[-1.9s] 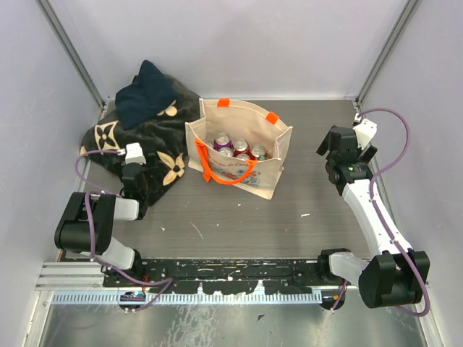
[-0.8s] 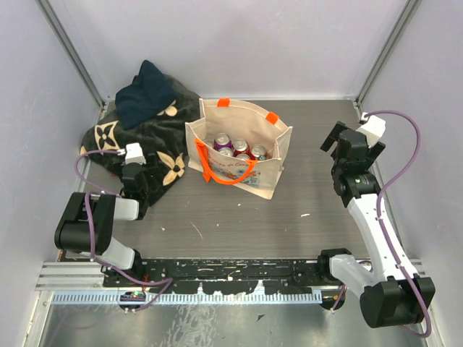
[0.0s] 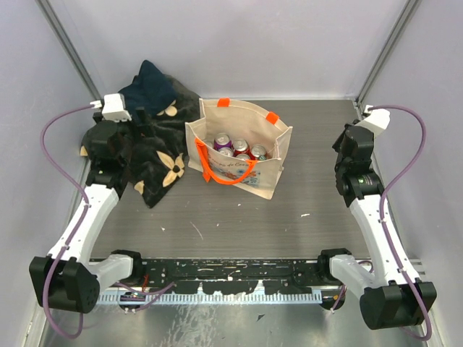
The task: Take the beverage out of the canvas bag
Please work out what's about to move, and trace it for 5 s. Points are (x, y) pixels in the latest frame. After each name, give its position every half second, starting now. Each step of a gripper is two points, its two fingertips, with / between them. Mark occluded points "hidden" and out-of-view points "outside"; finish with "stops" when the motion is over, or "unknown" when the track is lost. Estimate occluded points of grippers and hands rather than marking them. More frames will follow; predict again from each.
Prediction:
canvas bag with orange handles: (239, 148) (239, 148) (239, 148) (239, 148) (240, 150) (240, 152) (241, 155) (240, 158) stops
red cola can: (209, 148) (209, 148) (209, 148) (209, 149) (210, 151) (211, 154) (212, 159) (217, 176) (218, 181) stops
robot's left gripper: (122, 119)/(149, 115) (171, 119)/(196, 124) (179, 130)/(203, 132) (186, 140)/(204, 140) (201, 157)/(203, 157) (203, 166)/(205, 167) (204, 176)/(206, 176) (204, 185)/(206, 185) (203, 187)/(205, 187) stops
robot's right gripper: (348, 133)/(349, 133) (316, 124)/(329, 127) (303, 129)/(322, 131) (289, 128)/(307, 127) (240, 150)/(256, 144) (235, 175)/(240, 172) (241, 185)/(245, 184) (246, 190)/(250, 189) (229, 179)/(239, 175) (216, 185)/(227, 178) (208, 163)/(213, 160)

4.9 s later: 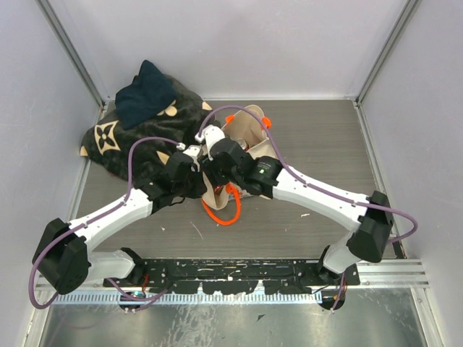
red cola can: (217, 184) hidden (216, 184) (213, 183) (210, 180) (208, 179) (209, 178) (209, 178) hidden hidden hidden
robot's left gripper: (203, 188)/(206, 189) (203, 189)/(205, 189) (202, 189)/(205, 189) (199, 189)/(203, 190) (199, 190)/(203, 190) (200, 191)/(203, 191) (201, 191)/(204, 191) (202, 191)/(205, 191) (202, 190)/(205, 191) (205, 187)/(208, 187) (208, 177)/(211, 178)
robot's right gripper: (208, 175)/(220, 166) (215, 174)/(216, 173) (212, 178)/(215, 176) (205, 184)/(222, 173) (205, 187)/(224, 176) (209, 191)/(227, 182) (209, 192)/(226, 183) (210, 191)/(225, 183) (210, 188)/(226, 178) (214, 187)/(230, 177) (221, 180)/(238, 170)

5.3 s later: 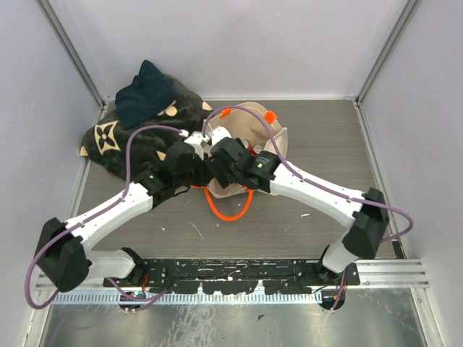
red cola can: hidden (232, 119) hidden (314, 168) (305, 176) (305, 182) (305, 184) (305, 184) (305, 184) hidden hidden
robot's left gripper: (210, 175)/(214, 175) (208, 187)/(211, 187) (207, 187)/(212, 188) (204, 183)/(211, 185) (203, 185)/(210, 186) (201, 185)/(212, 188) (199, 184)/(214, 188) (200, 184)/(214, 187) (201, 181)/(215, 184) stops
robot's right gripper: (222, 175)/(239, 163) (231, 130)/(255, 120) (322, 128)/(347, 133) (306, 166)/(326, 171) (297, 172)/(316, 177) (296, 175)/(314, 181) (292, 141)/(318, 147) (281, 143)/(299, 144) (239, 149)/(240, 149) (233, 153)/(235, 152) (241, 177)/(263, 172)

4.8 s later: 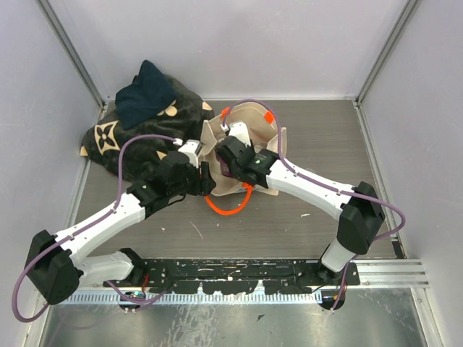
red cola can: hidden (246, 167) hidden (247, 167) (247, 167) (247, 167) (247, 167) (248, 162) (248, 157) hidden hidden
robot's left gripper: (201, 181)/(215, 183) (208, 180)/(222, 183) (209, 187)/(223, 191) (211, 194)/(225, 198) (213, 193)/(226, 198) (213, 193)/(226, 198) (213, 193)/(227, 198) (214, 192)/(227, 197) (214, 191)/(227, 196) (214, 189)/(227, 195) (214, 186)/(227, 192)
robot's right gripper: (237, 166)/(249, 163) (244, 172)/(270, 169) (239, 172)/(263, 169) (236, 162)/(260, 160) (238, 163)/(259, 162) (239, 165)/(257, 163) (239, 164)/(257, 162) (240, 160)/(258, 157) (237, 154)/(257, 149) (235, 133)/(257, 127) (267, 114)/(293, 112)

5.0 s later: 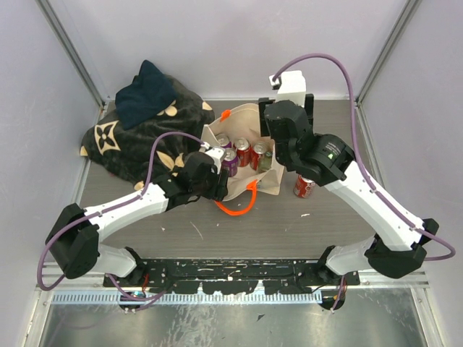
robot's left gripper: (214, 186)/(227, 192) (214, 186)/(227, 192) (213, 186)/(227, 192) (212, 188)/(226, 194) (212, 188)/(226, 194) (213, 188)/(226, 194) (212, 188)/(226, 193) (215, 188)/(229, 193) (221, 189)/(235, 194) stops
robot's right gripper: (272, 114)/(298, 112) (304, 149)/(329, 153) (289, 196)/(310, 197) (284, 204)/(304, 206) (281, 201)/(300, 204) (278, 194)/(305, 197) (275, 136)/(287, 137) (241, 147)/(241, 147) (264, 172)/(271, 172) (253, 154)/(278, 158) (265, 150)/(282, 155)

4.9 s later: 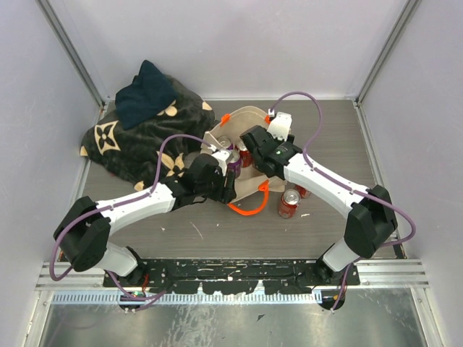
robot's right gripper: (265, 149)/(283, 154) (267, 152)/(283, 156) (271, 151)/(278, 152) (269, 150)/(277, 151) (266, 137)/(275, 136) (294, 99)/(305, 98) (351, 110)/(361, 113) (327, 133)/(335, 135) (316, 143)/(324, 145) (311, 141)/(334, 146) (305, 108)/(326, 110)

